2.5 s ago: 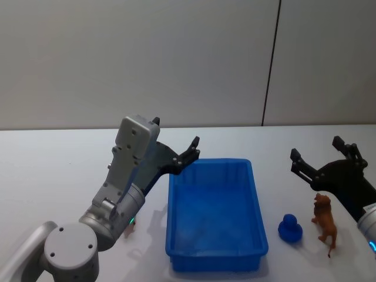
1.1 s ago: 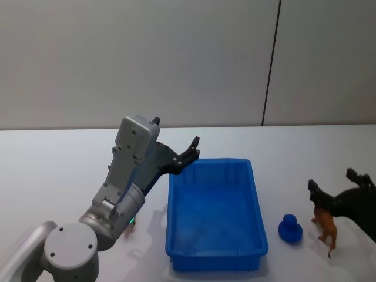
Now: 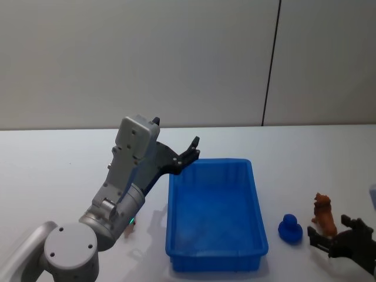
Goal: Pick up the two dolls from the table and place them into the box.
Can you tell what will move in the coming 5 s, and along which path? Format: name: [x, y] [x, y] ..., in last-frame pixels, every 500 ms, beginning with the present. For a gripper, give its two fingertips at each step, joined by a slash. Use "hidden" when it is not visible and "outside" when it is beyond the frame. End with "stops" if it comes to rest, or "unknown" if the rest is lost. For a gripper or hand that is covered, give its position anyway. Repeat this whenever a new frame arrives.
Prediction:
brown toy lion: [324, 220] [323, 219] [321, 206] [306, 180] [270, 170] [222, 185] [222, 227] stops
robot's right gripper: [310, 232]/[341, 220] [314, 236]/[332, 230] [320, 225]/[329, 222] [309, 198]/[318, 193] [275, 182]/[284, 176] [230, 190]/[240, 181] [214, 197]/[235, 177] [237, 202]/[265, 180] [263, 213]/[291, 194] [274, 225]/[302, 207] [277, 233]/[303, 216]

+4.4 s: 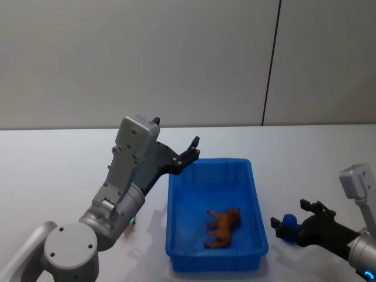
blue rubber duck: [290, 229] [290, 229] [291, 227] [289, 220] [277, 194] [250, 182] [241, 216] [234, 243] stops
robot's left gripper: [158, 119]/[195, 138] [158, 119]/[195, 138] [158, 119]/[195, 138] [158, 119]/[195, 138] [158, 119]/[195, 138] [158, 119]/[195, 138] [158, 119]/[195, 138] [158, 119]/[195, 138] [156, 120]/[193, 139] [134, 138]/[173, 153] [118, 169]/[156, 181]
robot's right gripper: [273, 223]/[301, 205] [277, 232]/[304, 215] [280, 231]/[297, 220] [282, 226]/[293, 219] [274, 195]/[283, 189] [238, 182]/[249, 174] [217, 196]/[240, 176] [245, 196]/[272, 176] [268, 198]/[295, 180] [275, 199]/[303, 182] [277, 200]/[305, 182]

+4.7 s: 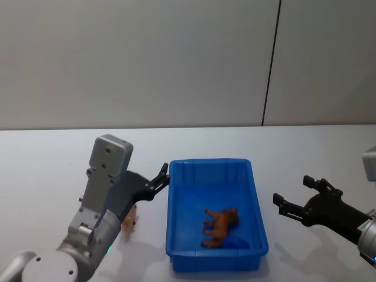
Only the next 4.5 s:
pink toy pig: [128, 211] [128, 211] [128, 211] [128, 210] [128, 205] [129, 200] [136, 173] [169, 146] [226, 203] [227, 199]
robot's left gripper: [125, 150]/[164, 164] [116, 180]/[153, 193] [113, 200]/[148, 212] [107, 206]/[141, 217] [114, 206]/[136, 213] [119, 204]/[132, 208] [125, 175]/[138, 181] [160, 146]/[173, 153] [181, 144]/[204, 159] [174, 134]/[207, 156]

